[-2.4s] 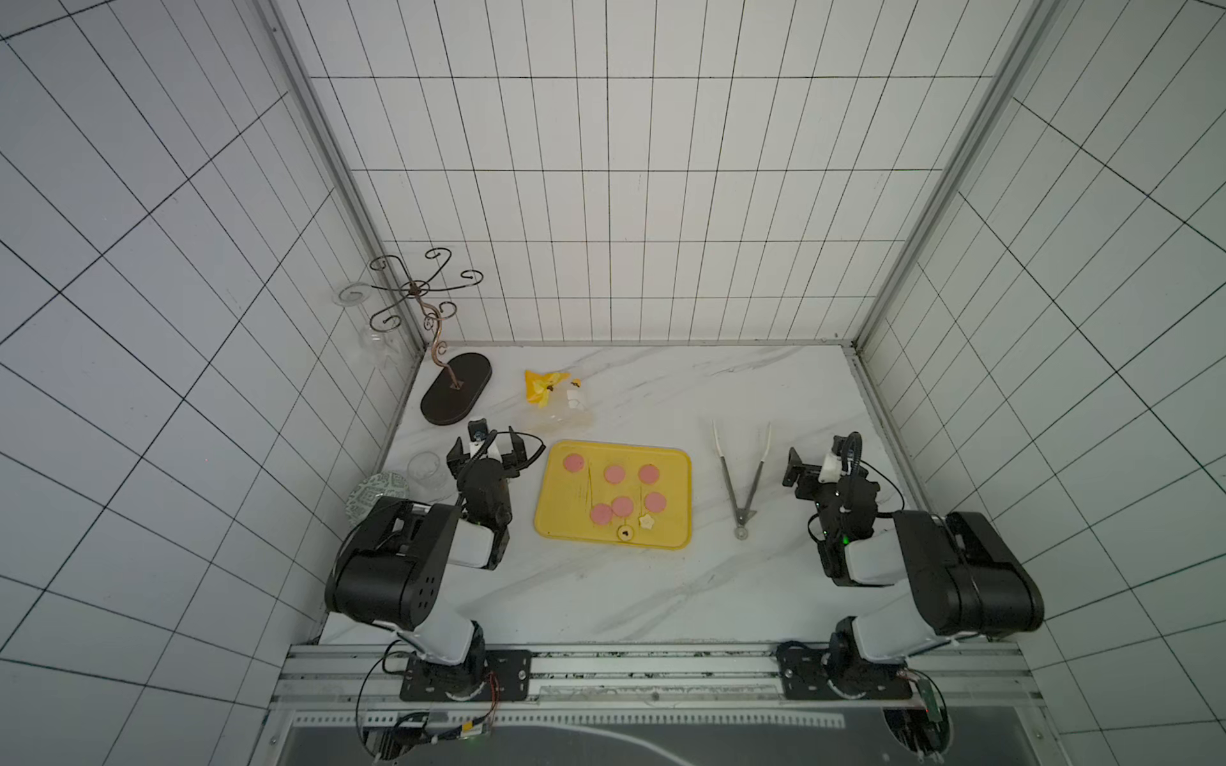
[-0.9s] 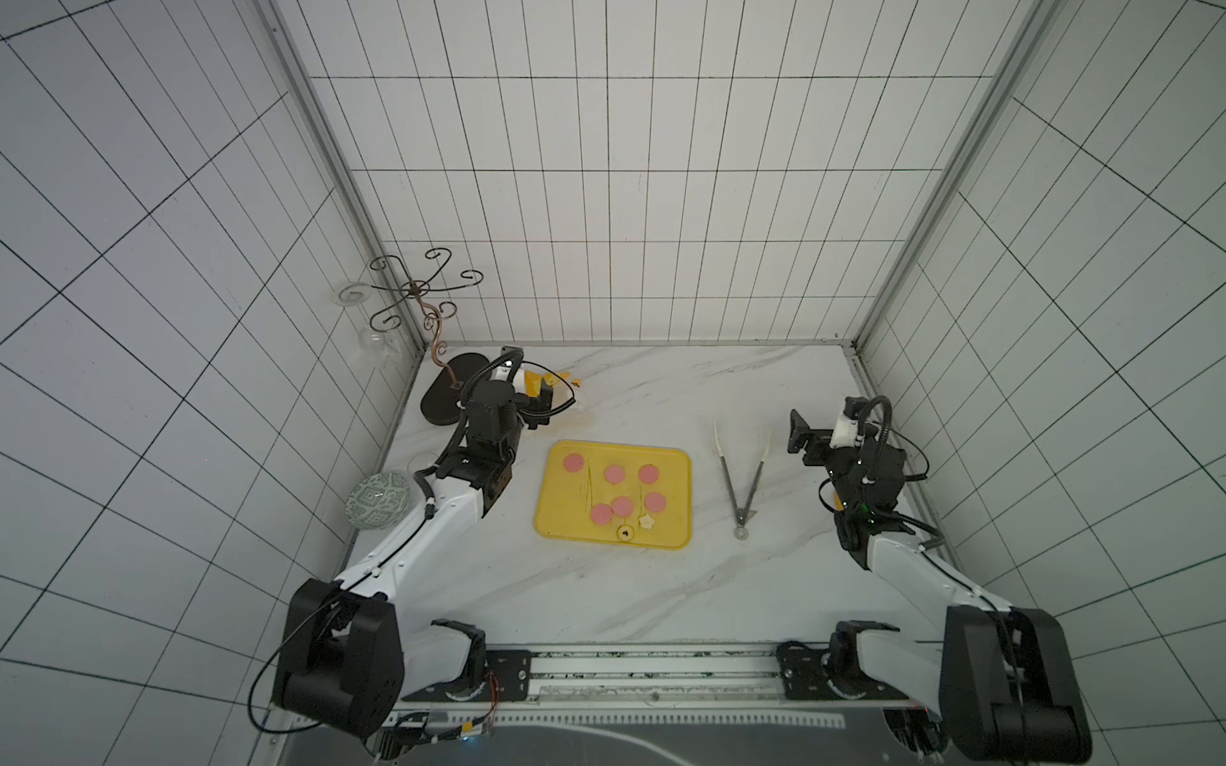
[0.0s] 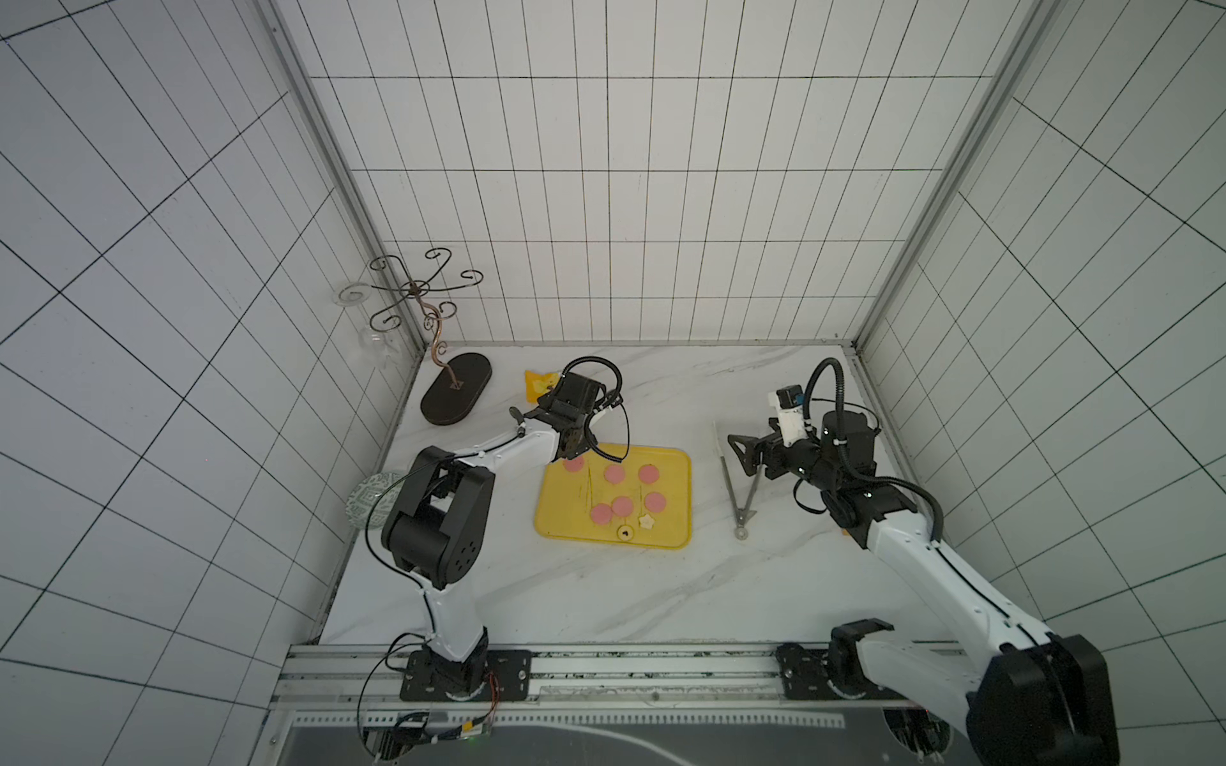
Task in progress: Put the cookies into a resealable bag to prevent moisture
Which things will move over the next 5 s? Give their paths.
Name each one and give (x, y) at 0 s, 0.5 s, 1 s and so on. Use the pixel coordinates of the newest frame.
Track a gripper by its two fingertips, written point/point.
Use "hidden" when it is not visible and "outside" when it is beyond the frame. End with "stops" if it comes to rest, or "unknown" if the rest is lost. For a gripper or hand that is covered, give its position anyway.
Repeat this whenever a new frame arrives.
clear resealable bag with yellow print: (559, 396) (558, 395) (553, 391) (563, 382) (608, 404) (614, 403) (621, 402) stops
robot's left gripper: (555, 399)/(576, 435) (555, 403)/(569, 431) (560, 416)/(563, 423) (567, 371)/(568, 372) (608, 405)/(609, 405) (613, 415)/(614, 415) (620, 393)/(621, 392) stops
robot's right gripper: (729, 437)/(768, 422) (729, 439)/(768, 424) (727, 439)/(764, 426) (723, 431)/(757, 420) (709, 420)/(738, 416) (732, 438)/(774, 445) (732, 456)/(775, 463) (721, 468)/(765, 472) (724, 476)/(763, 478) (723, 465)/(758, 467) (728, 458)/(754, 458)

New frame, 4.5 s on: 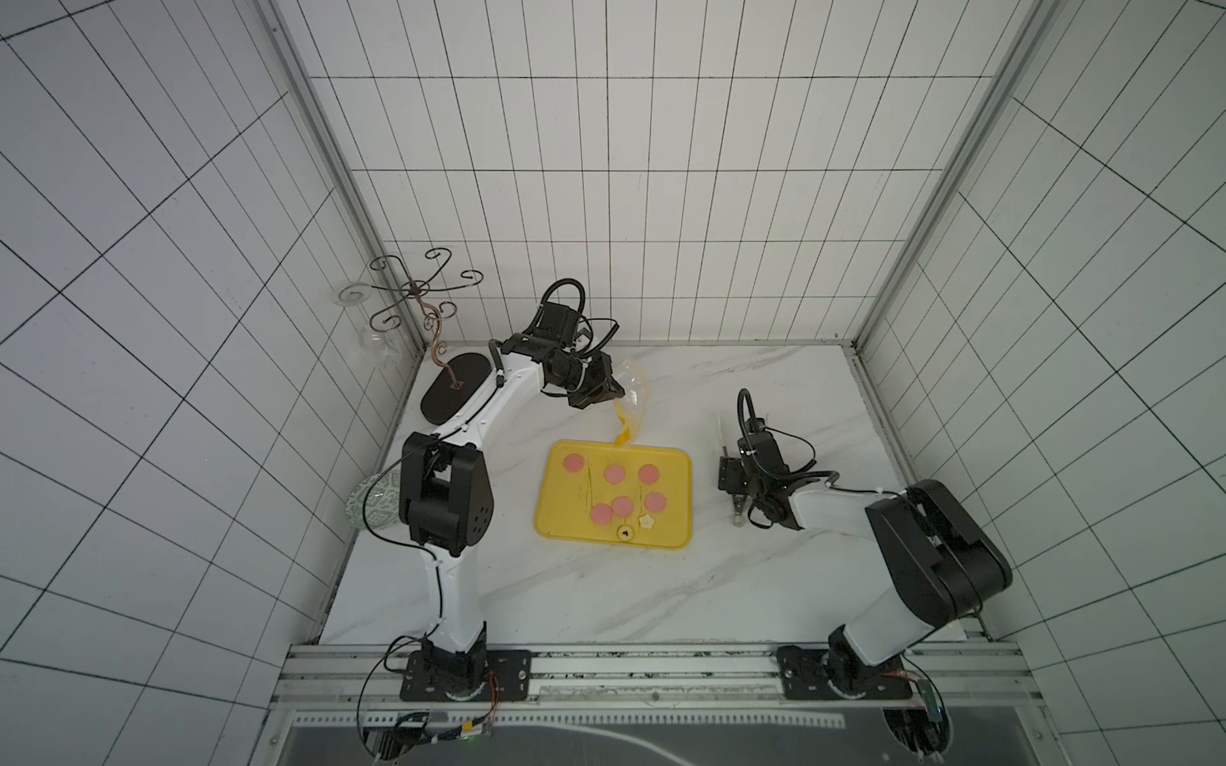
metal tongs with white tips: (738, 469) (739, 464) (718, 476) (691, 489) (678, 491) (678, 490) (681, 497) (685, 500) (683, 493) stops
robot's right gripper: (723, 465)/(758, 467) (728, 458)/(754, 458) (704, 484)/(728, 475) (675, 495)/(696, 478) (672, 510)/(692, 490) (670, 503)/(687, 486) (674, 511)/(690, 494) (678, 513)/(691, 499) (679, 506)/(691, 494) (678, 507)/(696, 490) (684, 504)/(703, 488)

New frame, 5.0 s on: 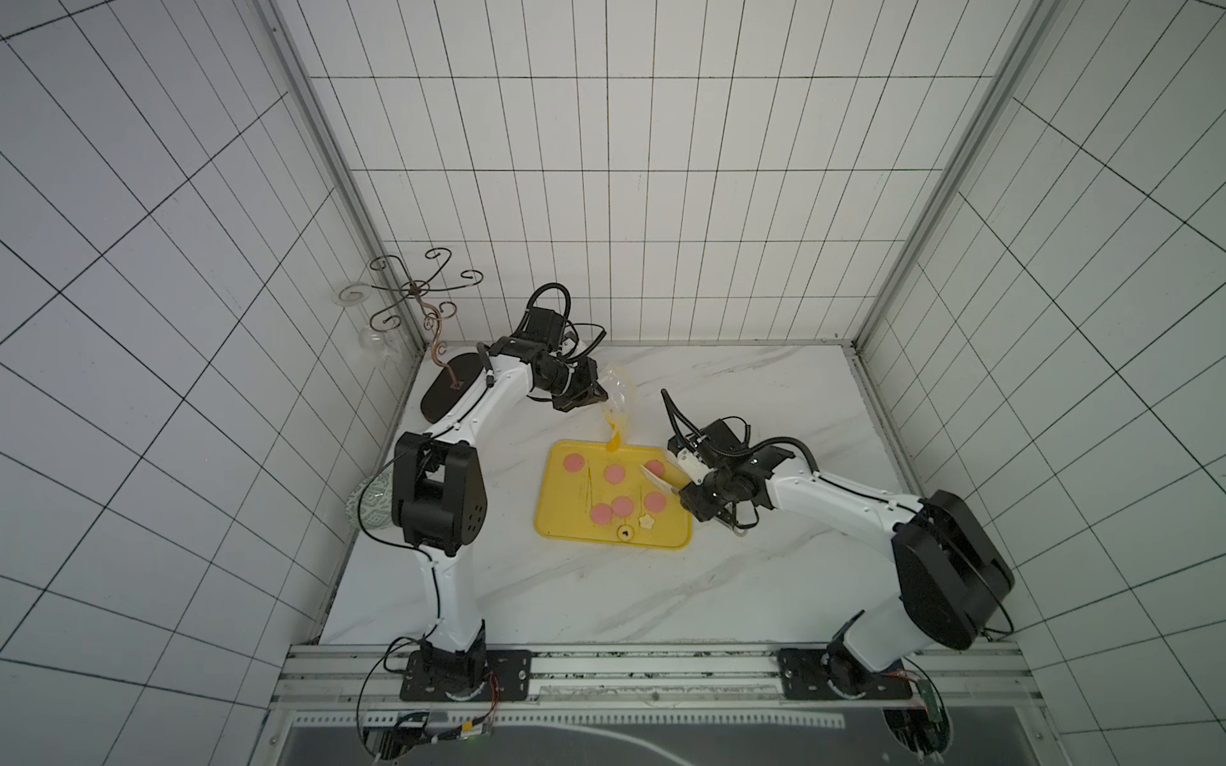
metal tongs with white tips: (690, 488) (686, 488) (687, 492) (688, 495) (691, 484) (680, 436) (664, 414) (664, 412) (677, 399) (687, 412) (686, 471)
round pink cookie: (653, 467) (653, 467) (652, 466) (651, 464) (653, 451) (639, 398) (622, 376) (614, 388) stops
robot's right gripper: (684, 505)/(702, 489) (677, 501)/(695, 486) (682, 507)/(698, 492) (682, 504)/(694, 494) (683, 493)/(694, 482) (682, 443)/(695, 432) (653, 428)/(665, 418) (652, 429)/(667, 416) (653, 420)/(671, 405) (695, 425)/(714, 409) (676, 491)/(693, 471)

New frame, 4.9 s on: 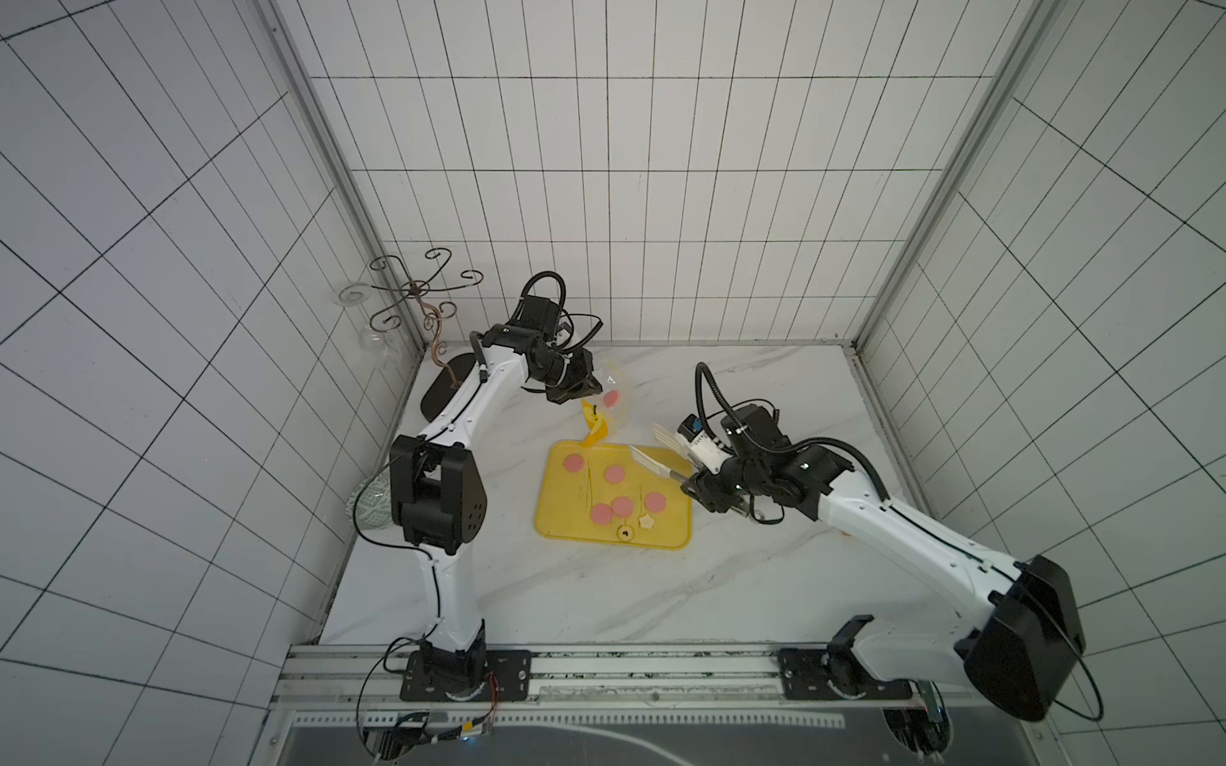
metal tongs with white tips: (690, 469) (659, 487) (655, 492) (651, 488) (658, 493) (662, 489) (683, 467) (673, 446) (658, 429) (668, 419) (681, 439)
round pink cookie: (613, 473) (613, 473) (613, 473) (615, 471) (618, 469) (622, 465) (641, 428) (632, 410) (617, 404) (606, 415) (600, 405)
robot's right gripper: (683, 489)/(700, 470) (654, 509)/(670, 488) (650, 510)/(665, 491) (646, 504)/(659, 487) (650, 508)/(662, 492) (655, 506)/(665, 493) (673, 472)/(685, 459) (666, 437)/(679, 426) (652, 443)/(664, 432) (651, 443)/(668, 427) (684, 462)/(701, 444)

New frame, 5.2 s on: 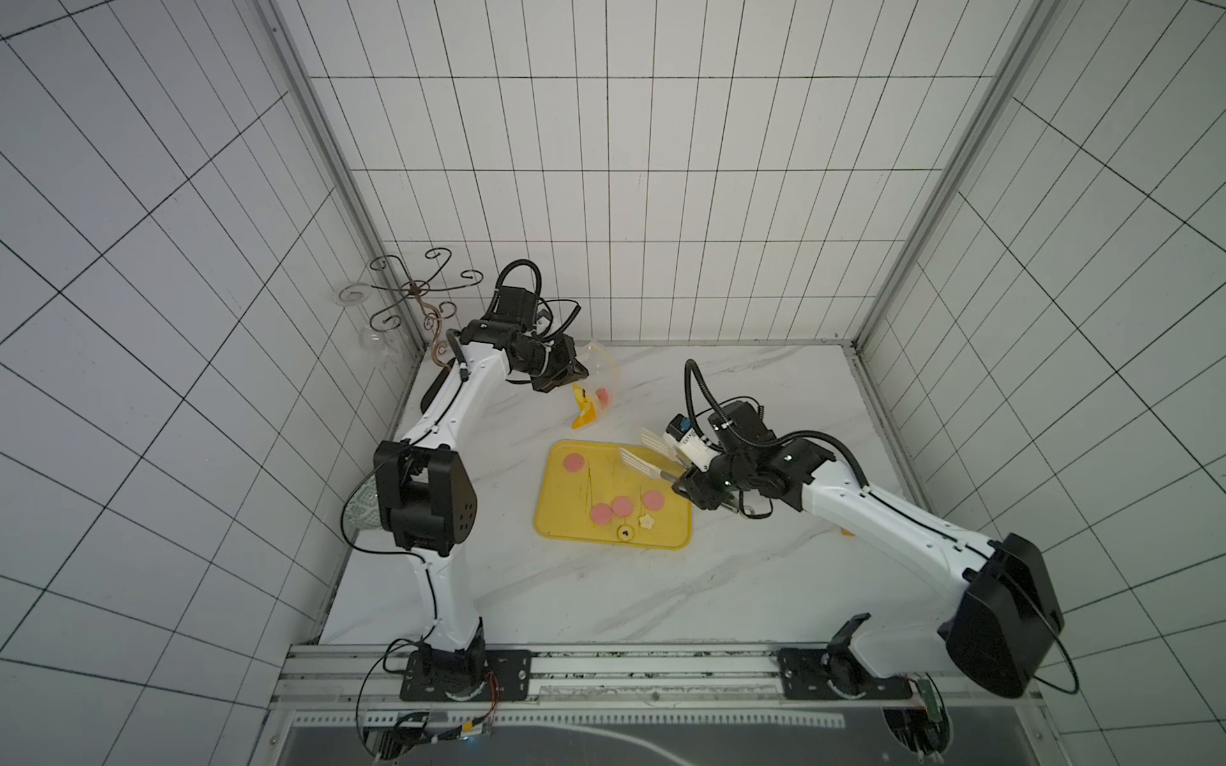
metal tongs with white tips: (678, 469) (646, 490) (618, 478) (611, 473) (610, 474) (614, 471) (629, 457) (654, 433) (646, 404) (648, 400) (676, 416)
round pink cookie: (573, 462) (573, 462) (573, 462) (573, 462) (574, 460) (577, 452) (588, 433) (611, 404) (606, 377) (596, 391) (592, 406)
robot's right gripper: (674, 489)/(689, 470) (640, 517)/(652, 498) (612, 487)/(625, 469) (610, 488)/(622, 470) (609, 491)/(619, 476) (609, 485)/(619, 472) (631, 479)/(642, 464) (656, 451)/(668, 438) (641, 414)/(653, 402) (632, 420)/(648, 402) (679, 441)/(697, 421)

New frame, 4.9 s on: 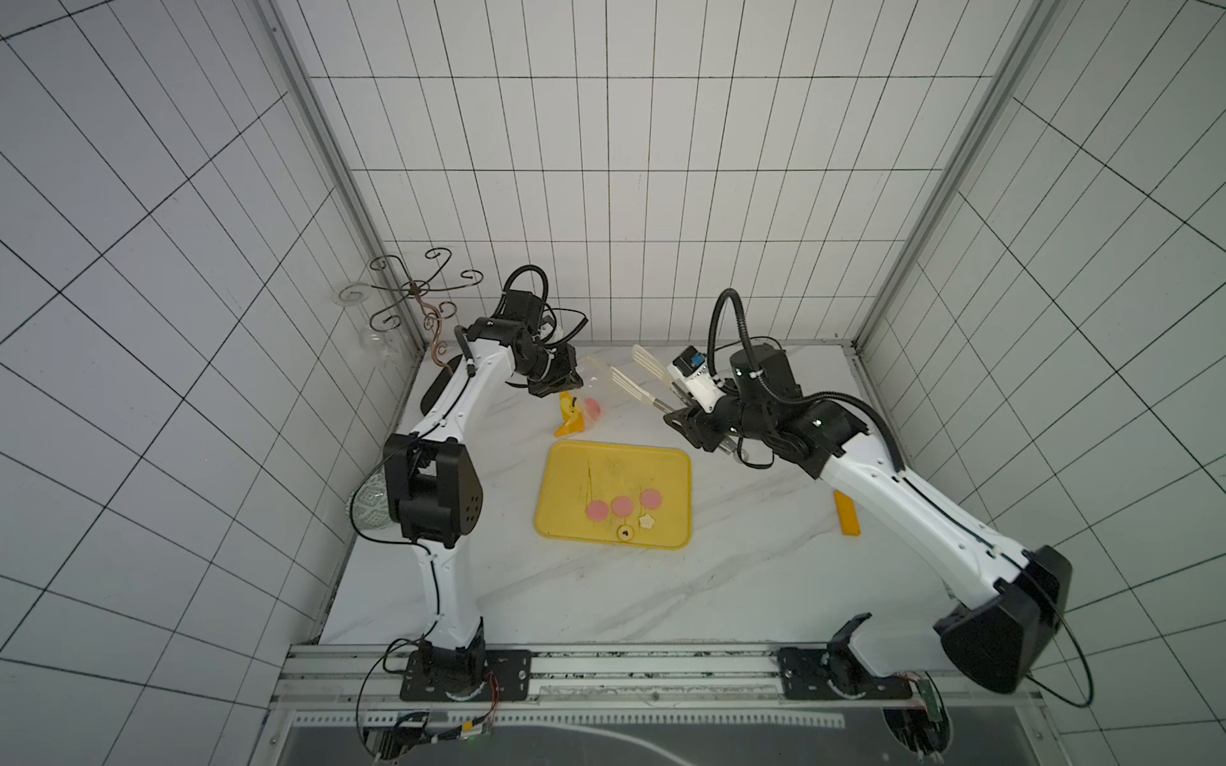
metal tongs with white tips: (670, 396) (699, 492) (688, 502) (689, 506) (690, 510) (693, 511) (697, 507) (699, 505) (700, 507) (702, 513) (707, 503)
round pink cookie: (649, 498) (649, 498) (649, 498) (649, 498) (650, 498) (654, 495) (655, 490) (656, 490) (657, 490) (658, 489) (670, 472)
robot's right gripper: (666, 420)/(683, 401) (696, 514)/(711, 493) (687, 520)/(700, 497) (687, 523)/(700, 501) (691, 529)/(703, 508) (693, 529)/(703, 513) (695, 520)/(705, 505) (700, 516)/(716, 496) (700, 527)/(715, 507) stops

